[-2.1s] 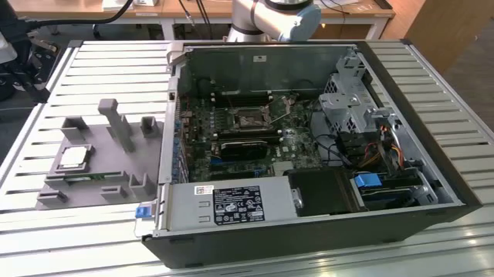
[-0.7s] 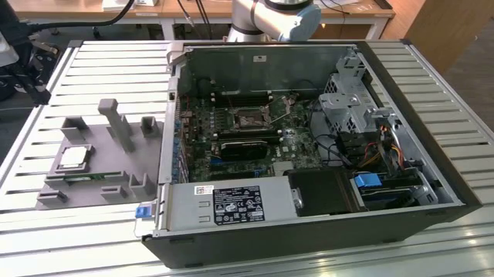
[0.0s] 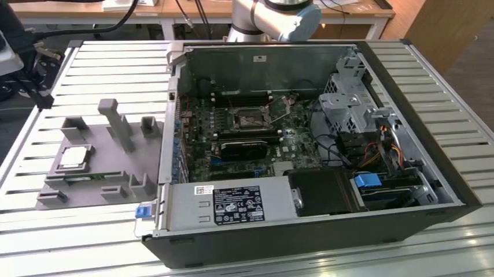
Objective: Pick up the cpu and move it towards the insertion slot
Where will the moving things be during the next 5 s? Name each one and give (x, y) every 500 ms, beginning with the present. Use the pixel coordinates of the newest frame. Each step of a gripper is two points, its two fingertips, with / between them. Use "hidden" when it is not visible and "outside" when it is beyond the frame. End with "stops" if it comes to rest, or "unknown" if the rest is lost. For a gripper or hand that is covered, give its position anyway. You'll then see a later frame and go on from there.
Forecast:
gripper: (49, 105)/(49, 105) (51, 109)/(51, 109) (53, 113)/(53, 113) (55, 116)/(55, 116) (58, 120)/(58, 120) (60, 123)/(60, 123) (61, 127)/(61, 127) (62, 130)/(61, 130) (62, 133)/(62, 133) (63, 136)/(63, 136) (65, 140)/(64, 140)

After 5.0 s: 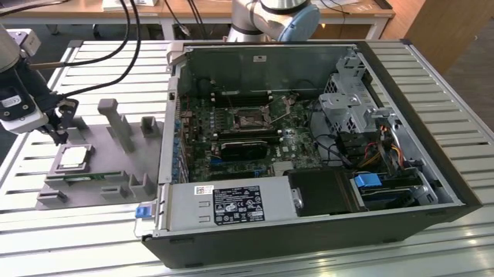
gripper: (65, 140)/(64, 140) (66, 144)/(66, 144) (68, 147)/(68, 147) (70, 150)/(70, 150) (72, 153)/(72, 153) (73, 156)/(73, 156) (74, 158)/(73, 158) (73, 158)/(73, 158) (74, 158)/(72, 158) (80, 157)/(67, 159) (84, 157)/(62, 159)

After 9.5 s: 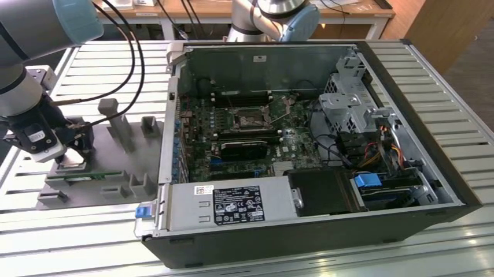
silver CPU chip: (73, 156) (71, 153) (69, 151) (67, 148) (64, 145) (61, 142) (57, 137) (53, 134) (49, 129) (45, 124) (41, 119)
gripper: (88, 157)/(66, 159) (86, 155)/(63, 157) (84, 152)/(61, 154) (82, 150)/(59, 152) (80, 146)/(56, 148) (77, 143)/(53, 145) (74, 139)/(49, 141) (71, 135)/(46, 137) (68, 131)/(42, 133) (64, 126)/(38, 128) (60, 121)/(33, 123)

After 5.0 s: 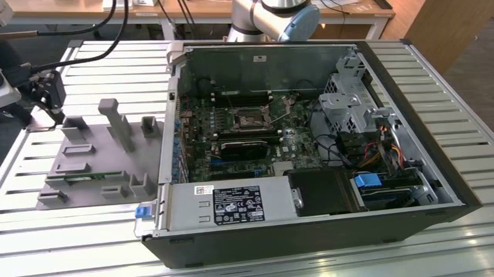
silver CPU chip: (41, 119) (37, 114) (33, 110) (28, 104) (23, 97) (17, 90) (11, 83) (6, 76) (6, 74) (8, 74) (18, 74)
gripper: (60, 121)/(33, 123) (57, 116)/(29, 118) (53, 111)/(24, 113) (49, 105)/(20, 107) (44, 99)/(14, 101) (39, 92)/(8, 94) (34, 84)/(2, 87) (29, 77)/outside (27, 75)/outside (30, 75)/outside (38, 75)/(5, 77)

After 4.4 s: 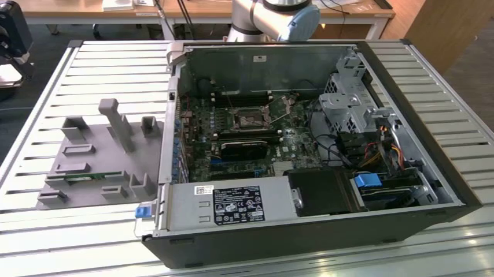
silver CPU chip: (6, 74) (16, 74) (26, 73) (36, 73) (46, 73) (58, 73) (69, 72) (78, 72) (87, 71) (98, 71) (108, 71)
gripper: (29, 75)/outside (36, 75)/(3, 77) (46, 74)/(13, 77) (56, 74)/(23, 76) (67, 74)/(35, 76) (79, 74)/(47, 76) (89, 73)/(57, 76) (98, 73)/(67, 75) (108, 73)/(77, 75) (117, 72)/(86, 75) (126, 72)/(96, 74)

